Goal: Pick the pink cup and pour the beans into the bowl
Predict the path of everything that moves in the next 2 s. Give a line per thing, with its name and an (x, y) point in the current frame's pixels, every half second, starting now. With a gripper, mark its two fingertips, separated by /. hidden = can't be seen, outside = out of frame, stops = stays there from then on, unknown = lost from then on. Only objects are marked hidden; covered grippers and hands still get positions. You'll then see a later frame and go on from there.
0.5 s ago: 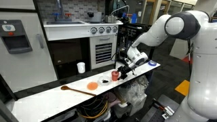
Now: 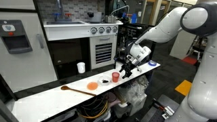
gripper: (120, 73)/(123, 78) (125, 72)/(128, 78) (130, 70)/(134, 75) (135, 62)/(139, 68) (132, 53)/(133, 60)

